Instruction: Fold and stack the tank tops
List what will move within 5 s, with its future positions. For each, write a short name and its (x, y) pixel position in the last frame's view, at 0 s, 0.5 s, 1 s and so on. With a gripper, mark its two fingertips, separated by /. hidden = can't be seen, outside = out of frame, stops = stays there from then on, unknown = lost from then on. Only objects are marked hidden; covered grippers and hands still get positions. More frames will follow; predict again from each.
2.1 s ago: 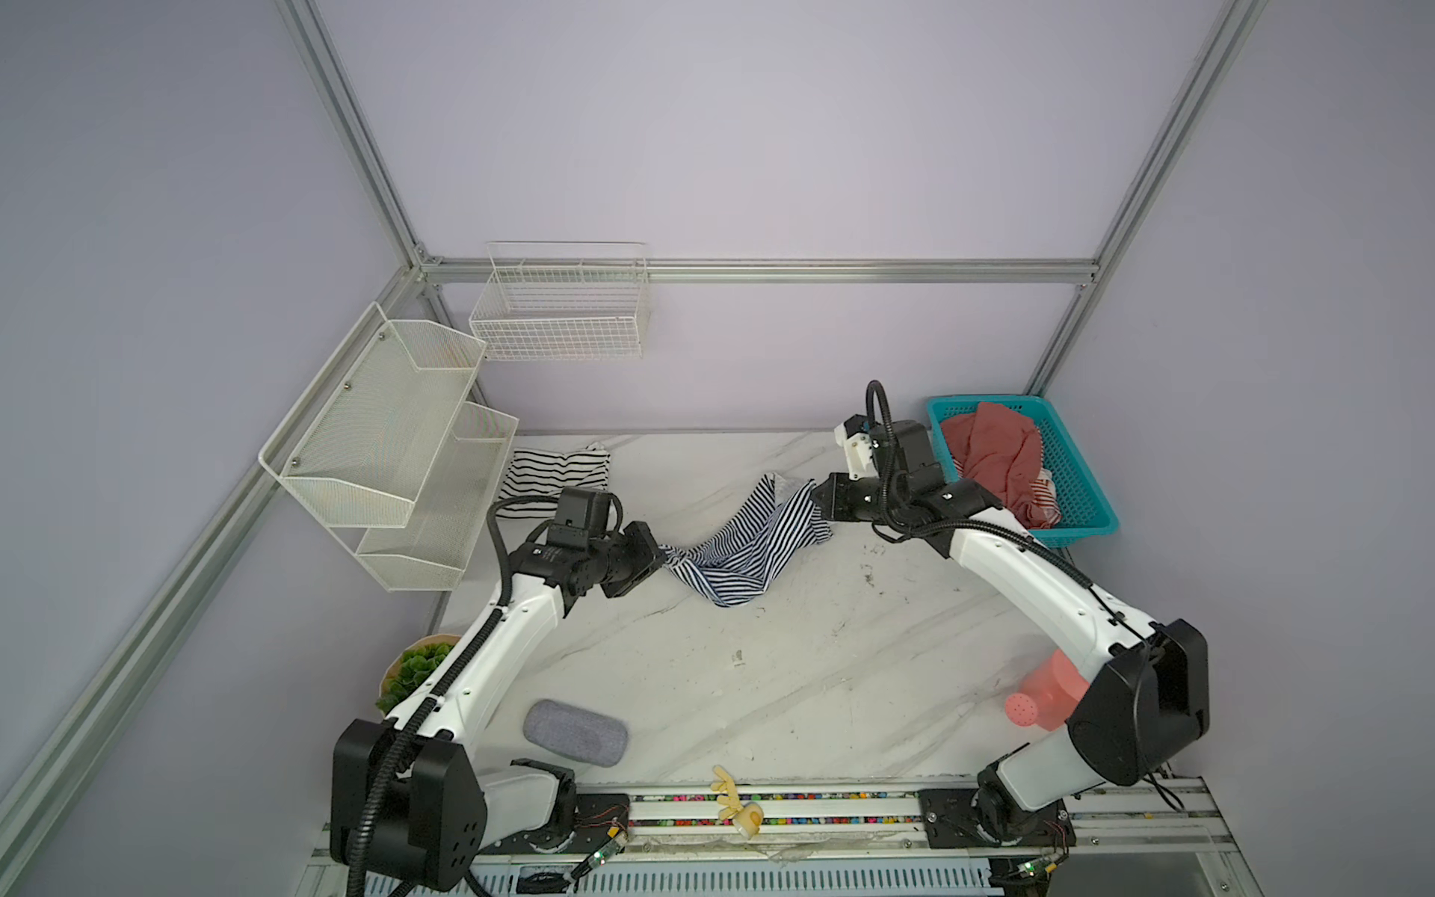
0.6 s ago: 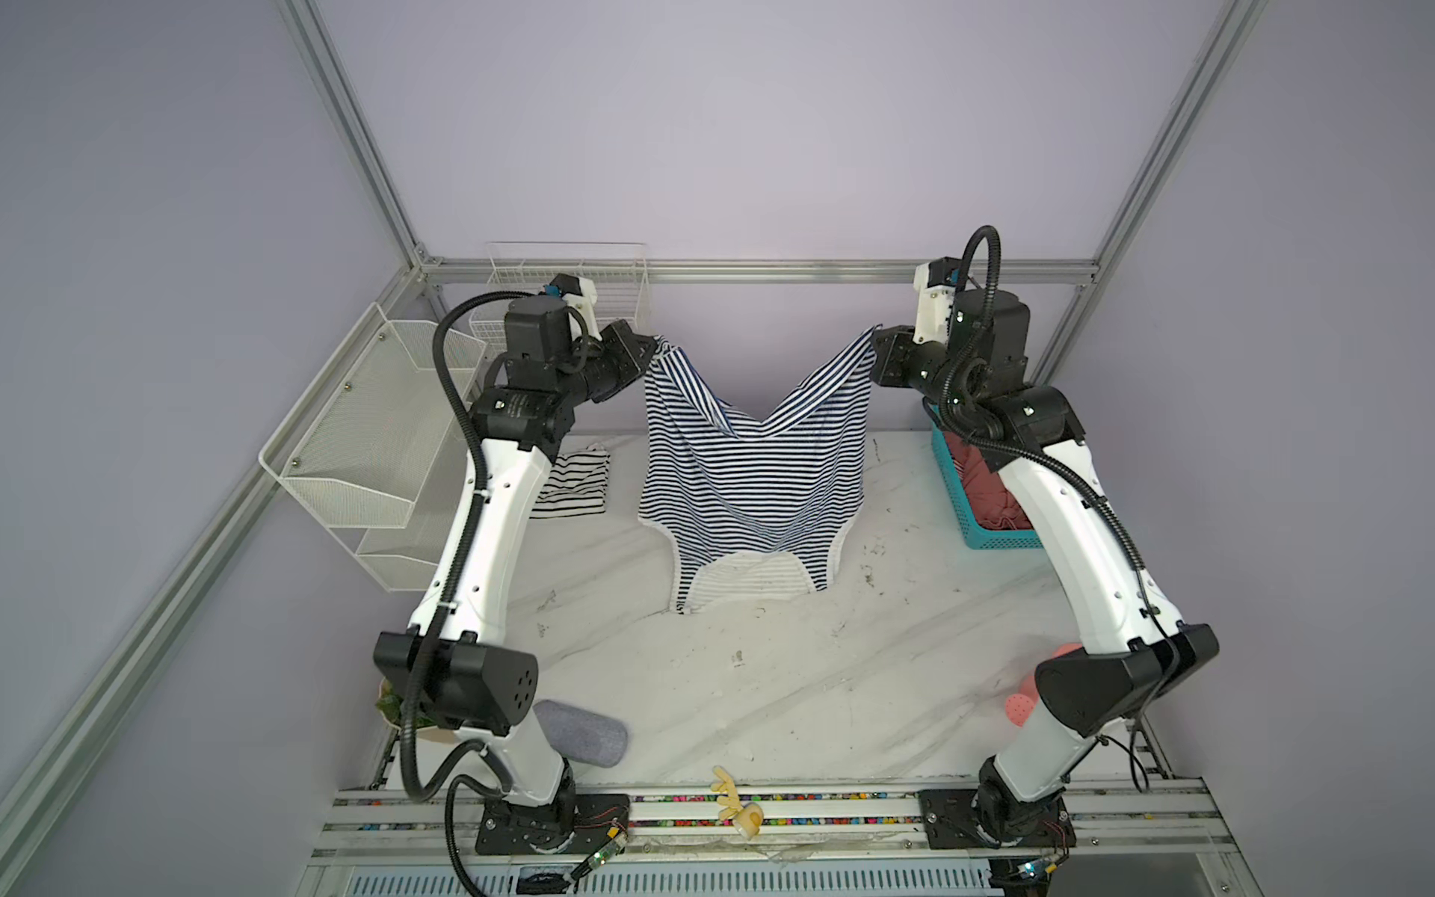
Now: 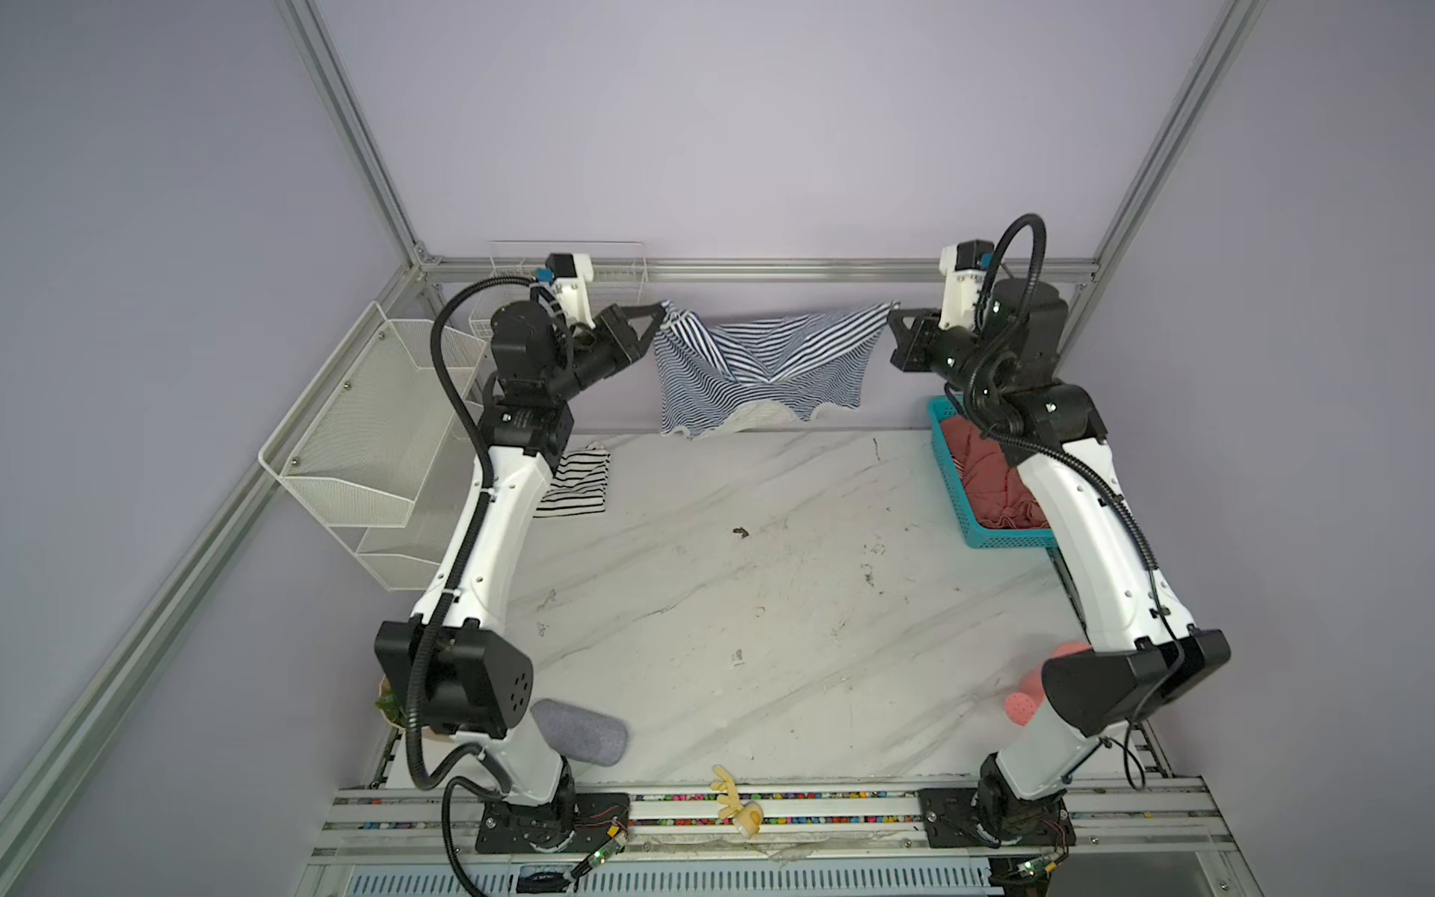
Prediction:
navy and white striped tank top: (769, 366) (766, 509) (763, 574) (762, 584) (761, 585) (760, 585) (772, 590) (792, 588) (798, 573) stops
left gripper: (666, 305)/(664, 312) (685, 526)/(685, 533) (673, 633)/(671, 640) (682, 614)/(678, 621) (703, 565)/(698, 572) (722, 523)/(715, 529) (705, 545)/(698, 551) (697, 592)/(690, 598) (690, 605)/(683, 613) (699, 514)/(691, 523) (696, 526)/(687, 533)
right gripper: (890, 312)/(890, 318) (881, 510)/(881, 517) (895, 594)/(895, 601) (880, 603)/(882, 610) (852, 599)/(855, 606) (824, 595)/(829, 602) (838, 570)/(843, 577) (837, 525)/(843, 532) (826, 498)/(832, 505) (841, 499)/(848, 507) (858, 545)/(864, 554)

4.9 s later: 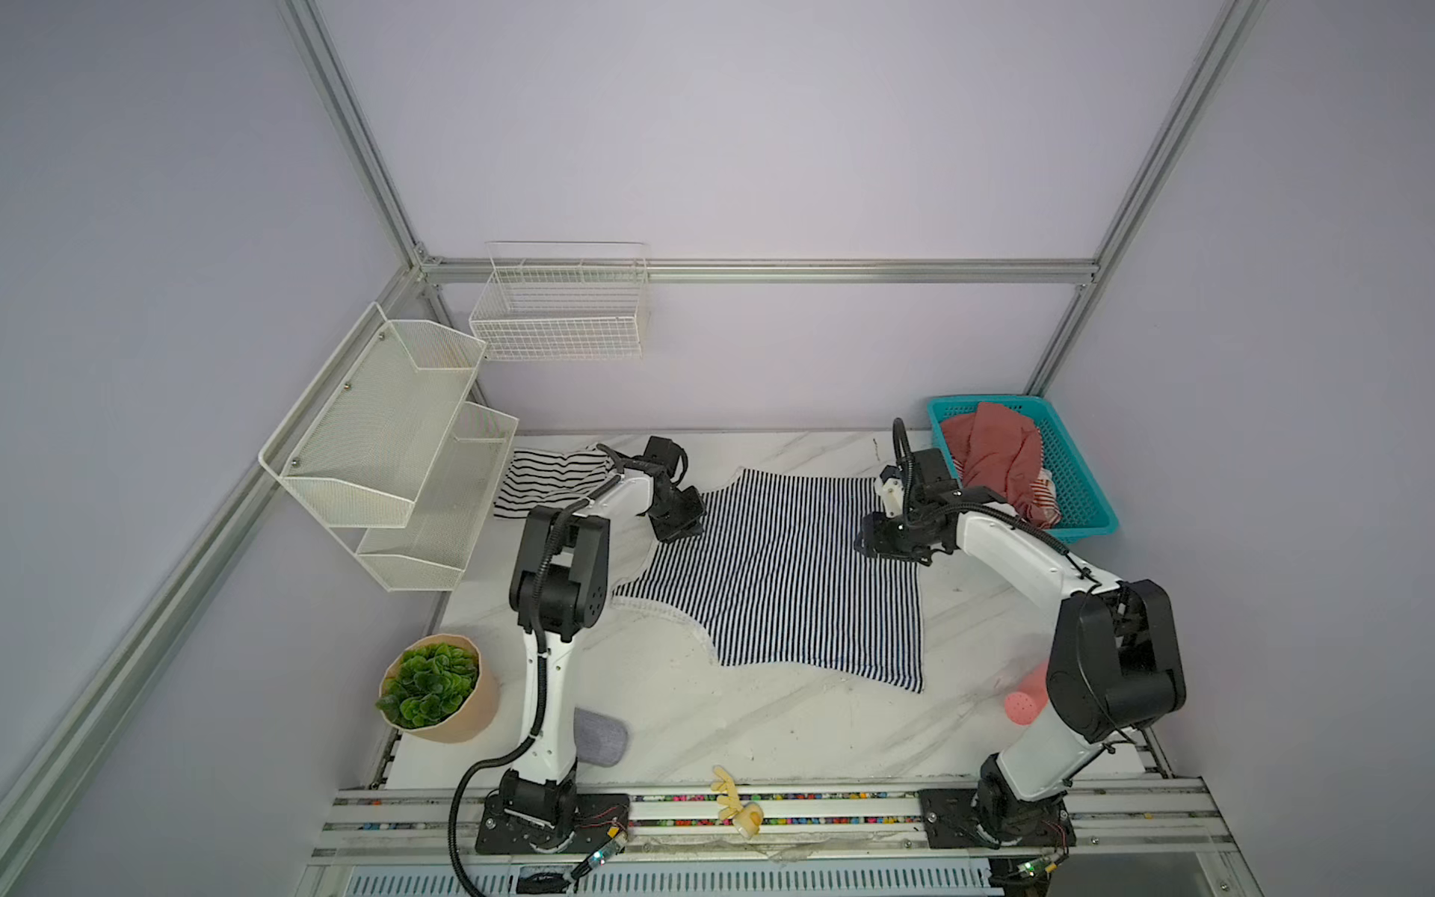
navy and white striped tank top: (794, 570) (771, 563) (758, 561) (758, 561) (758, 561) (758, 561) (758, 561) (758, 561) (758, 561) (758, 553) (758, 542)
left gripper: (700, 527)/(691, 534) (675, 518)/(666, 525) (669, 520)/(660, 527) (696, 529)/(686, 538) (692, 617)/(673, 626) (691, 636)/(670, 645) (691, 639)/(672, 648) (689, 643)/(680, 650) (688, 644)/(682, 650) (690, 606)/(684, 613) (693, 566)/(686, 572)
right gripper: (857, 543)/(863, 552) (865, 563)/(872, 572) (868, 581)/(877, 592) (867, 631)/(877, 642) (864, 658)/(877, 670) (863, 669)/(877, 679) (861, 667)/(873, 676) (861, 664)/(869, 671) (861, 662)/(868, 668) (855, 626)/(862, 633) (867, 586)/(874, 593)

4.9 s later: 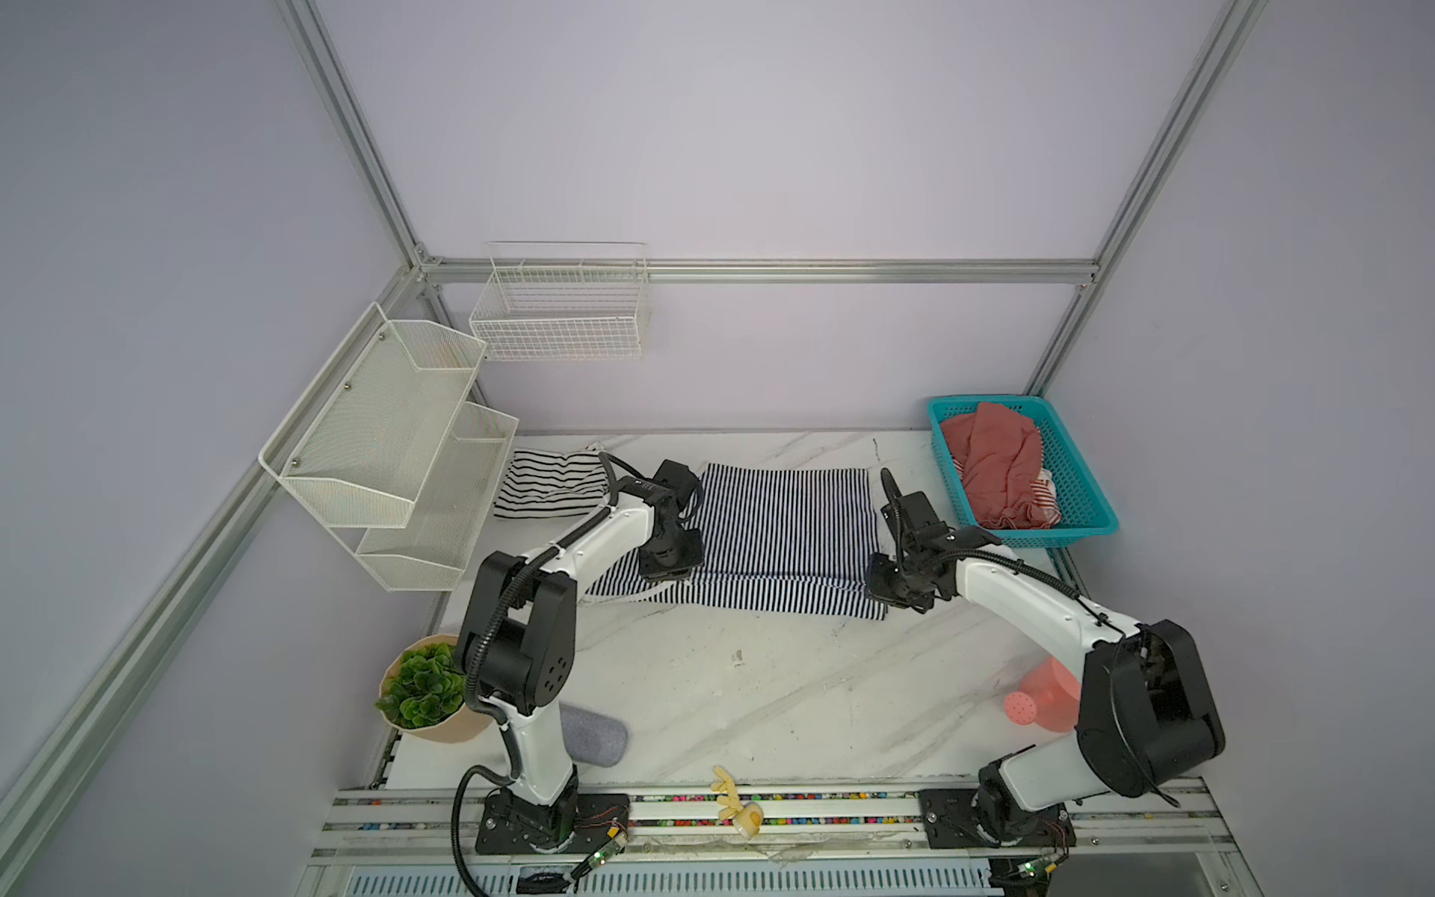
left gripper: (693, 570)/(686, 576) (694, 552)/(688, 557) (699, 538)/(692, 543) (705, 531)/(698, 536) (698, 499)/(683, 507) (645, 553)/(625, 562) (625, 586)/(607, 593) (625, 593)/(613, 598) (618, 589)/(609, 594) (606, 584)/(599, 589) (596, 582)/(583, 589)
right gripper: (868, 592)/(874, 599) (865, 562)/(871, 568) (862, 544)/(869, 549) (862, 536)/(870, 542) (863, 520)/(874, 529) (824, 539)/(831, 546) (810, 549)/(817, 555) (809, 549)/(816, 556) (811, 551)/(817, 557) (815, 554)/(822, 561) (822, 559)/(828, 566)

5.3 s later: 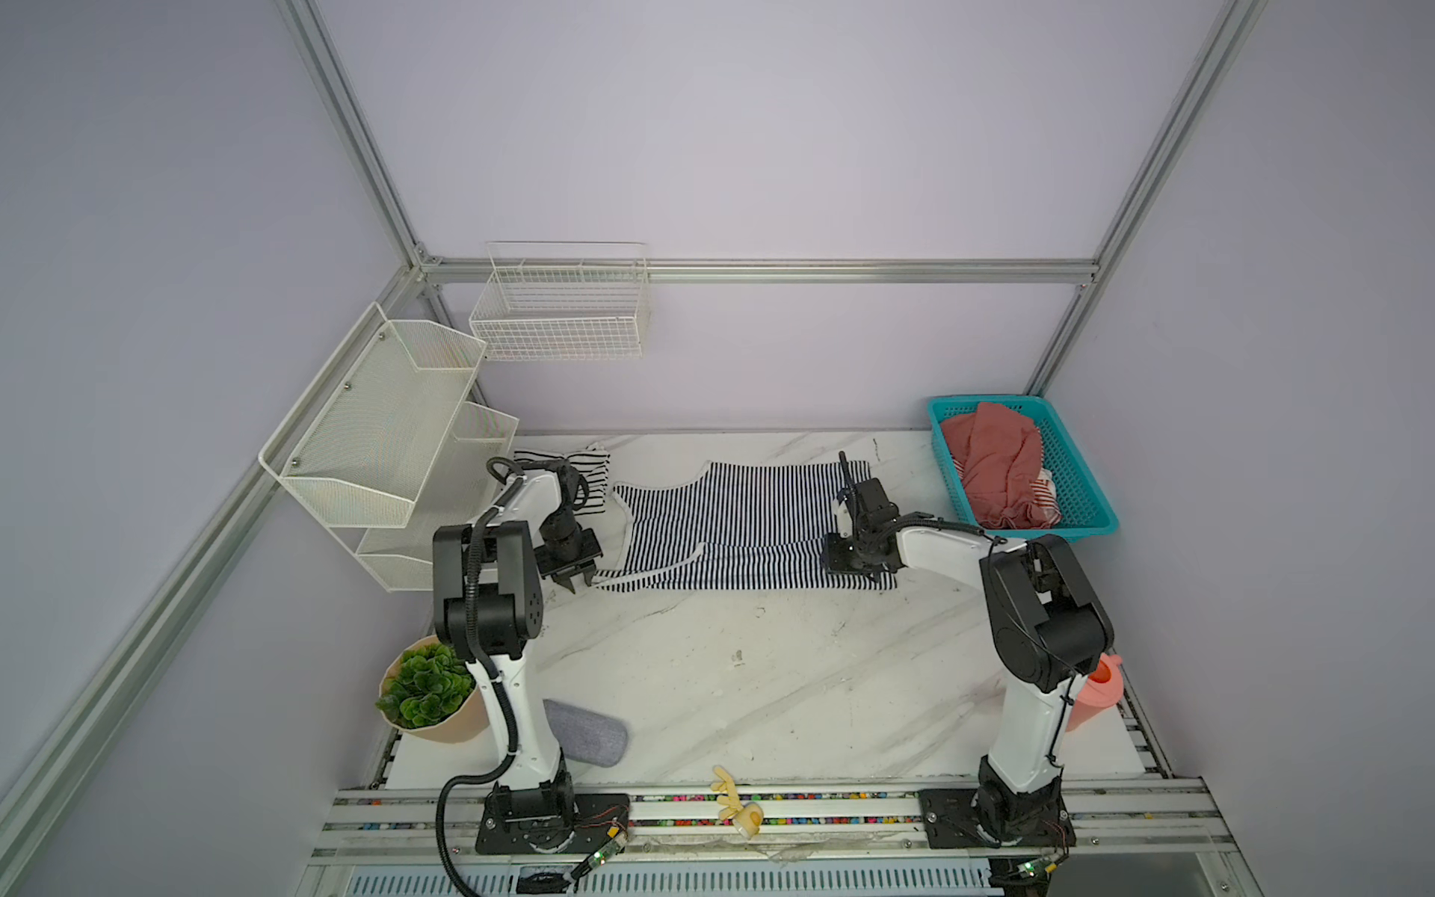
navy and white striped tank top: (758, 531) (764, 535) (771, 538) (774, 544) (766, 562) (757, 577) stops
left gripper: (594, 581)/(574, 592) (633, 570)/(617, 579) (673, 558)/(661, 566) (701, 555)/(692, 562) (684, 583)/(675, 590) (673, 583)/(661, 591) (688, 508)/(668, 518) (713, 486)/(692, 497) stops
right gripper: (823, 561)/(830, 567) (829, 567)/(836, 574) (836, 573)/(842, 580) (842, 581)/(849, 588) (849, 595)/(856, 602) (851, 593)/(858, 601) (848, 528)/(857, 539) (857, 495)/(868, 505) stops

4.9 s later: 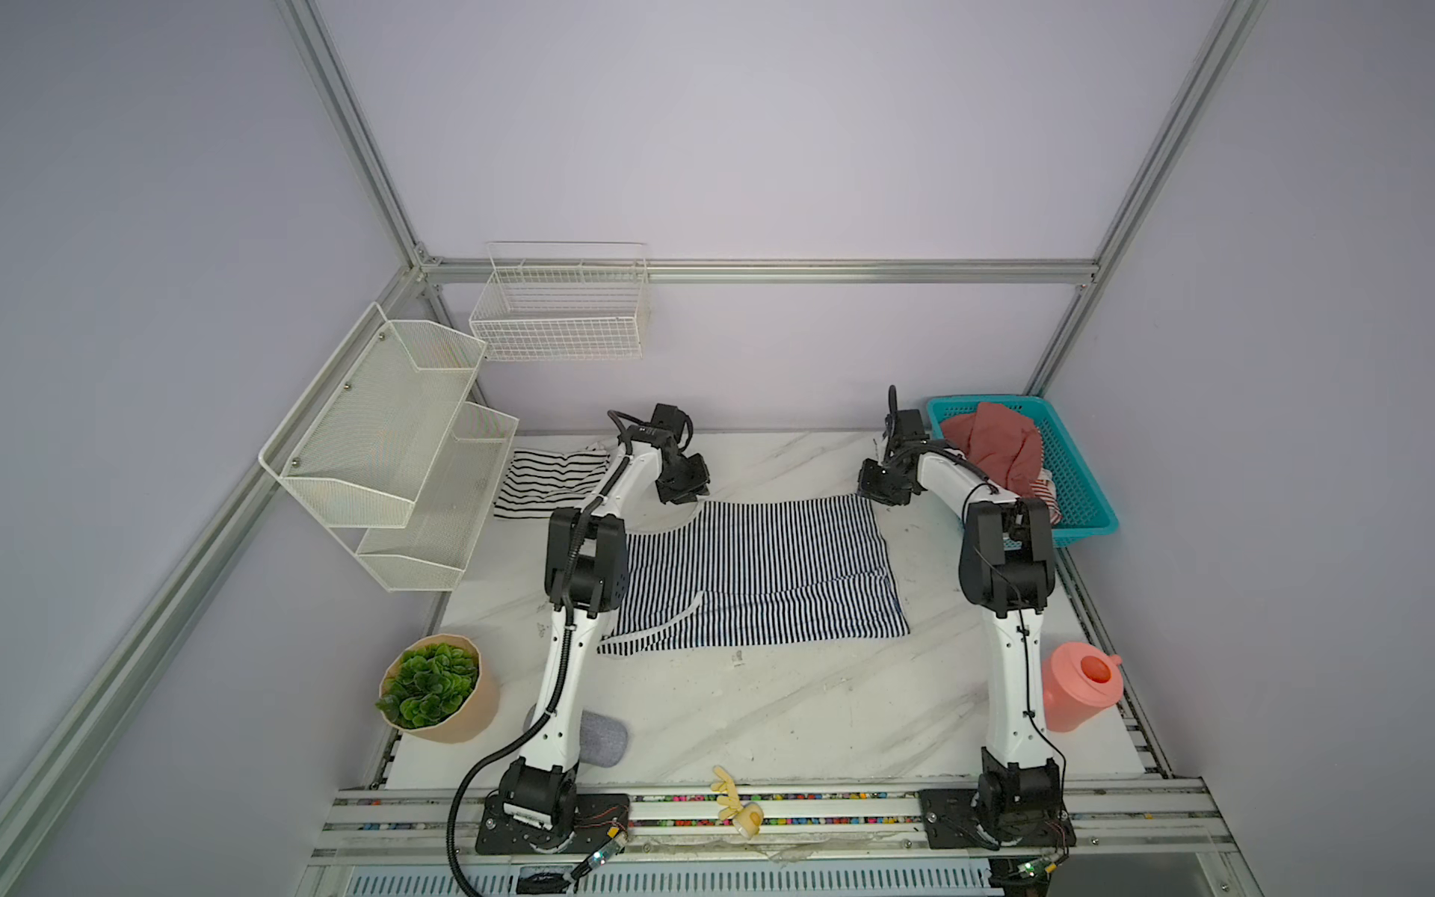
left gripper: (709, 493)/(695, 502) (706, 498)/(700, 502) (709, 500)/(702, 505) (709, 505)/(702, 509) (706, 511)/(700, 516) (706, 538)/(700, 545) (706, 558)/(700, 563) (700, 563)/(686, 570) (668, 509)/(648, 518) (646, 509)/(626, 518) (643, 517)/(624, 524)
right gripper: (857, 491)/(863, 498) (857, 491)/(863, 498) (857, 493)/(863, 498) (863, 511)/(870, 518) (872, 520)/(879, 527) (883, 540)/(890, 547) (892, 565)/(899, 572) (899, 565)/(908, 576) (890, 556)/(899, 567) stops

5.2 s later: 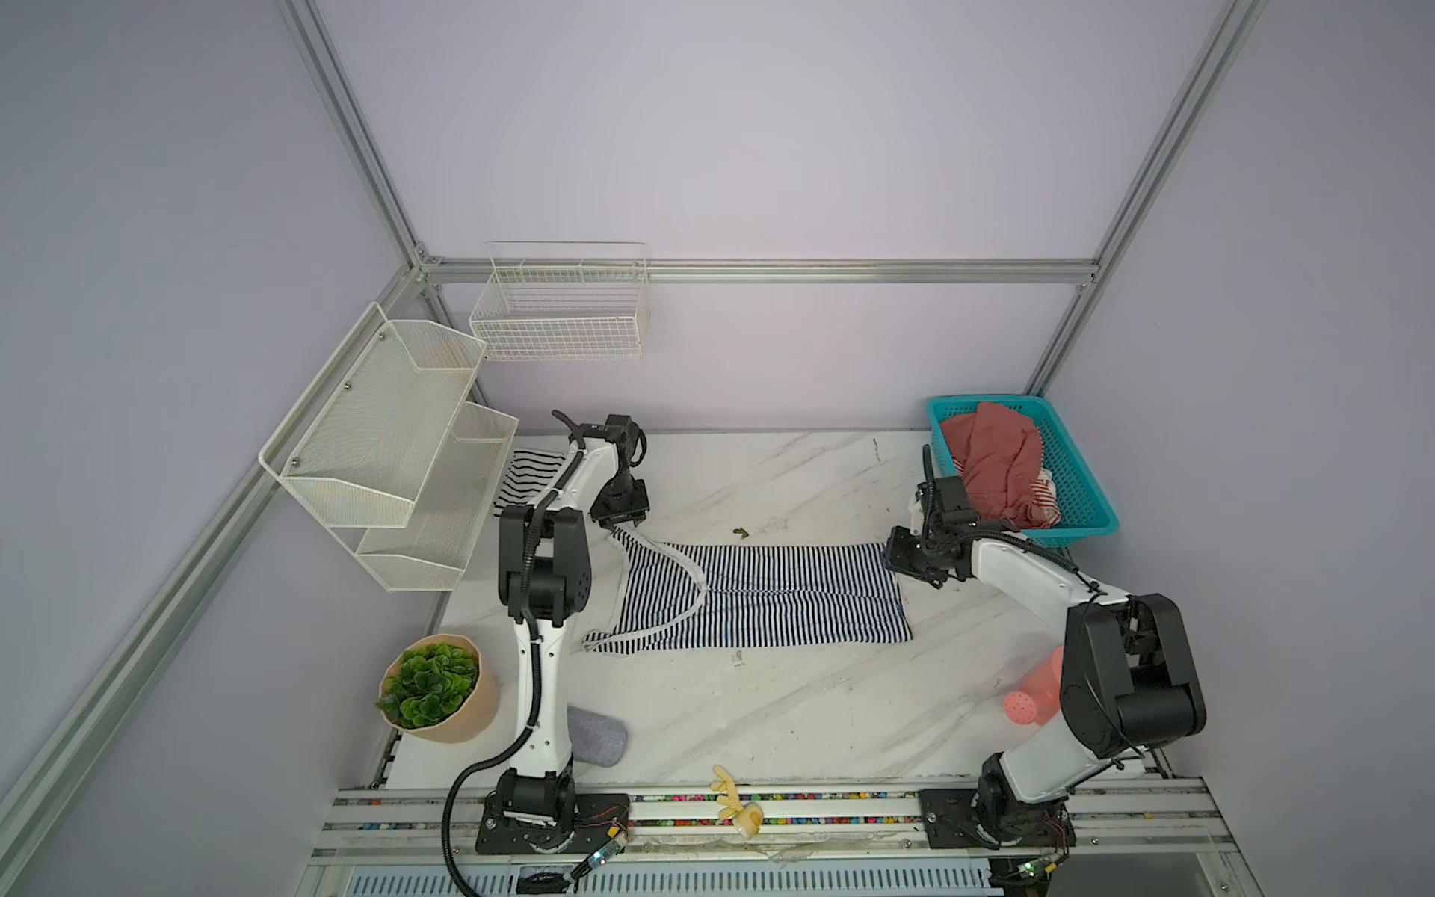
left gripper: (641, 520)/(623, 527) (628, 531)/(619, 536) (623, 543)/(614, 548) (618, 555)/(609, 560) (624, 564)/(615, 569) (647, 566)/(638, 572) (670, 569)/(661, 576) (692, 553)/(683, 558) (717, 531)/(708, 536) (748, 509)/(741, 515) (766, 496)/(759, 502)
right gripper: (881, 561)/(890, 570) (881, 563)/(888, 570) (882, 566)/(889, 573) (883, 570)/(890, 576) (873, 571)/(880, 578) (848, 568)/(855, 575) (823, 566)/(830, 572) (829, 577)/(835, 583) (825, 600)/(831, 607) (796, 637)/(802, 644) (768, 665)/(775, 671)

